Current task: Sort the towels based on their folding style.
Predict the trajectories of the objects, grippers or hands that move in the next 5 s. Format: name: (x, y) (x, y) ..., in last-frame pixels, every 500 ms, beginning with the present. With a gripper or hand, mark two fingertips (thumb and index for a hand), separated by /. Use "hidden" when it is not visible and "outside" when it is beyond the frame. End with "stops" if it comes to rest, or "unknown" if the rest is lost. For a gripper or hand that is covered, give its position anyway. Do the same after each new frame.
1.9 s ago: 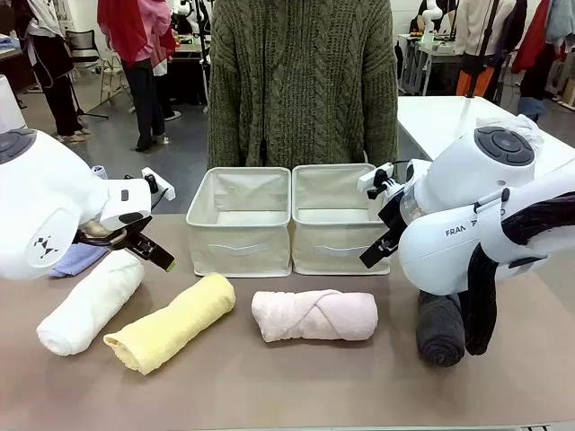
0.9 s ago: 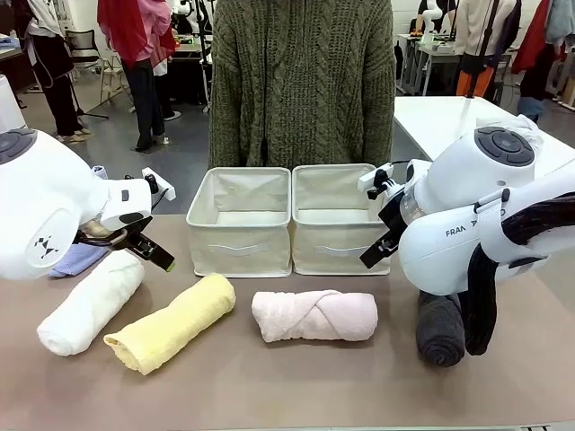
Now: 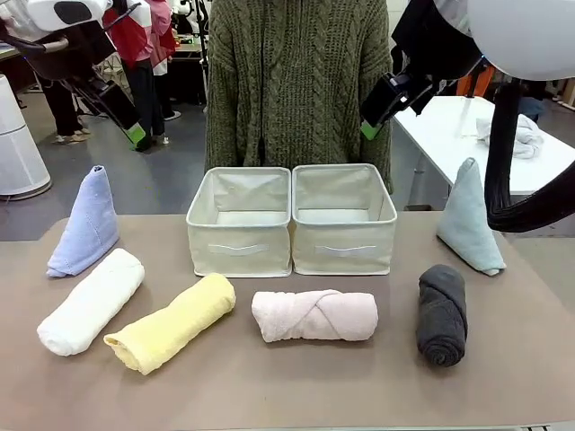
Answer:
hand on the right: outside outside outside outside outside outside outside (391, 164)/(395, 180) (360, 202)/(367, 227) (330, 241)/(339, 275) (326, 291)/(325, 329)
robot's left gripper: (139, 140)/(105, 115) (143, 157)/(112, 134) (41, 114)/(51, 118) outside outside outside stops
robot's right gripper: (413, 113)/(368, 135) (413, 127)/(370, 149) (488, 103)/(478, 89) outside outside outside stops

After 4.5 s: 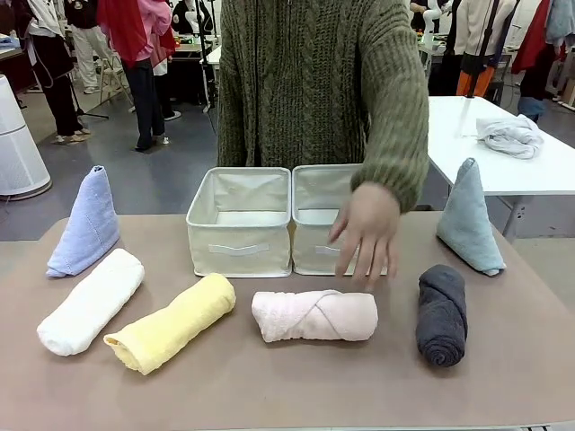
pink rolled towel: (314, 316) (314, 317) (314, 316) (319, 305) (338, 210) (347, 136) (339, 138) (336, 168) (336, 197) (334, 206) (334, 205)
hand on the left: outside outside outside outside outside outside (294, 146)/(299, 158) (297, 154)/(300, 164) (301, 162)/(301, 170) (301, 163)/(301, 170) outside
hand on the right: (330, 241)/(339, 275) (326, 291)/(325, 329) (325, 299)/(320, 332) (330, 287)/(326, 319) (352, 189)/(349, 223) (361, 119)/(355, 150) (353, 121)/(343, 152) (346, 152)/(340, 179) (341, 182)/(338, 204) (341, 192)/(338, 213) (359, 188)/(357, 204)
robot's left gripper: outside outside outside outside (34, 168)/(22, 160) (76, 174)/(58, 167) (77, 181)/(59, 174) (97, 192)/(78, 180) (101, 189)/(79, 175) (106, 187)/(96, 181) (97, 188)/(95, 187)

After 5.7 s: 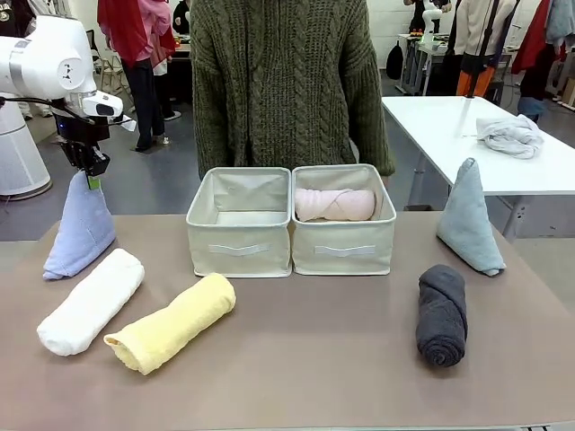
lavender-blue triangular towel: (82, 231) (51, 203) (35, 188) (75, 189) hidden hidden hidden hidden hidden (72, 148) (76, 150)
white rolled towel: (92, 303) (92, 303) (92, 303) (92, 303) (92, 303) (89, 304) (87, 302) (91, 250) (172, 143) (287, 99) (347, 150)
hand on the left: outside outside (199, 147)/(193, 160) (161, 150)/(134, 174) (128, 229)/(80, 253) (118, 282)/(57, 295) (110, 298)/(49, 304) (115, 245)/(55, 241) (172, 130)/(153, 147) (272, 78)/(289, 104) (341, 130)/(359, 148)
hand on the right: (383, 182)/(385, 191) outside outside (388, 194)/(390, 203) (387, 192)/(388, 201) (383, 185)/(385, 195) (383, 182)/(385, 192) (386, 187)/(388, 197) (384, 181)/(388, 194) (377, 164)/(381, 181) (372, 161)/(376, 176)
robot's left gripper: (94, 189)/(91, 187) (57, 149)/(54, 147) (45, 148)/(43, 146) (81, 142)/(80, 140) outside outside outside outside outside (27, 105)/(25, 102) (89, 99)/(87, 97)

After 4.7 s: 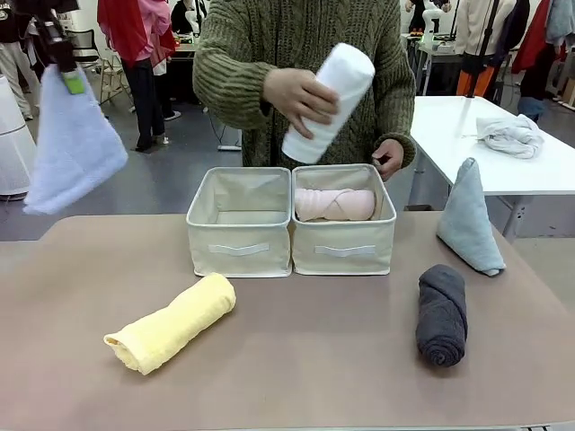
lavender-blue triangular towel: (72, 148) (78, 147) (109, 136) (157, 127) (164, 130) (160, 136) (139, 150) (147, 148) (179, 136) (226, 154) (244, 175)
white rolled towel: (329, 103) (344, 163) (339, 190) (337, 206) (337, 217) stops
hand on the left: (315, 79)/(338, 99) (340, 143)/(358, 161) (343, 171)/(355, 190) (351, 190)/(357, 211) (352, 201)/(359, 221) (352, 205)/(358, 224) (353, 192)/(360, 209) (335, 149)/(343, 159) (243, 169)/(239, 179) outside outside
hand on the right: (374, 157)/(378, 175) (372, 161)/(378, 177) (371, 163)/(378, 178) (369, 164)/(378, 178) (369, 165)/(378, 178) (371, 167)/(379, 180) (376, 176)/(383, 187) outside outside outside (387, 196)/(390, 206)
robot's left gripper: (78, 94)/(76, 91) (87, 94)/(86, 92) (130, 82)/(129, 80) (181, 87)/(180, 84) (180, 84)/(179, 81) (164, 91)/(165, 88) (148, 100)/(148, 97) (149, 103)/(149, 100) (191, 95)/(192, 91) (243, 116)/(244, 113) (260, 141)/(261, 138)

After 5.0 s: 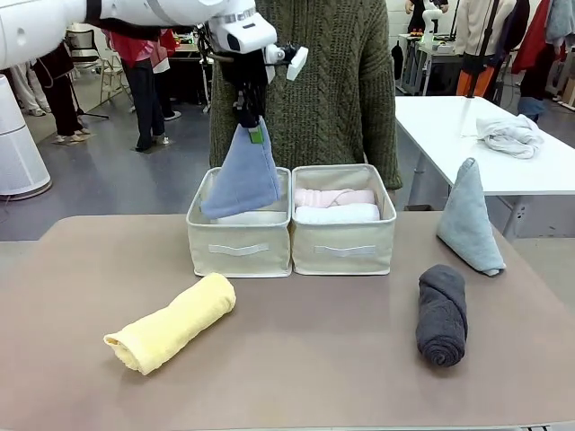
lavender-blue triangular towel: (244, 175) (250, 203) (253, 224) (253, 224) (256, 224) (256, 224) (256, 224) hidden hidden hidden (256, 224)
yellow rolled towel: (172, 324) (172, 324) (172, 324) (172, 324) (172, 324) (172, 324) (172, 324) (172, 324) (171, 322) (167, 309) (190, 204)
hand on the right: (387, 196)/(390, 206) (389, 195)/(394, 208) (382, 179)/(389, 193) (372, 165)/(377, 175) (381, 128)/(379, 138) (303, 132)/(306, 153) (216, 165)/(224, 200) (185, 267)/(192, 314) (183, 291)/(188, 340) (181, 274)/(186, 321) (208, 170)/(209, 221)
robot's left gripper: (260, 141)/(261, 138) (265, 174)/(267, 171) (266, 211)/(271, 206) (260, 209)/(272, 200) (255, 198)/(271, 185) (166, 110)/(183, 91) (123, 144)/(141, 121) outside/(3, 101) outside outside outside

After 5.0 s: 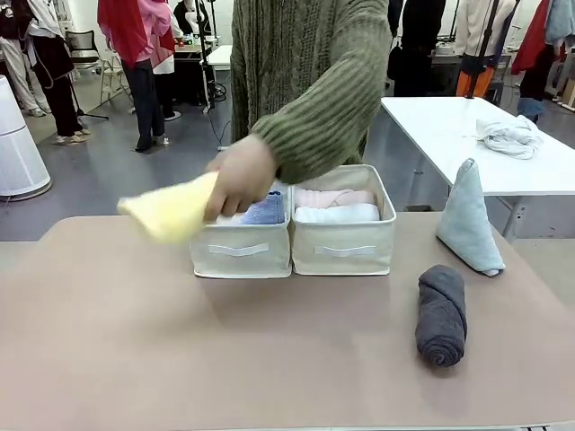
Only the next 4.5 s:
yellow rolled towel: (190, 204) (287, 131) (341, 187) (340, 205) (339, 221) (339, 230) stops
hand on the left: outside outside (299, 154)/(302, 163) (302, 165)/(302, 174) (301, 167)/(302, 176) (301, 167)/(303, 176) (289, 168)/(289, 178) (242, 171)/(236, 181) outside outside
hand on the right: (208, 170)/(209, 221) (305, 115)/(287, 146) (353, 169)/(339, 198) (348, 187)/(341, 217) (341, 201)/(340, 230) (333, 210)/(335, 235) (330, 206)/(334, 230) (338, 178)/(341, 199) outside outside
robot's right gripper: outside outside outside outside outside outside outside (557, 138)/(531, 141) (560, 135)/(534, 137) (524, 154)/(497, 153)

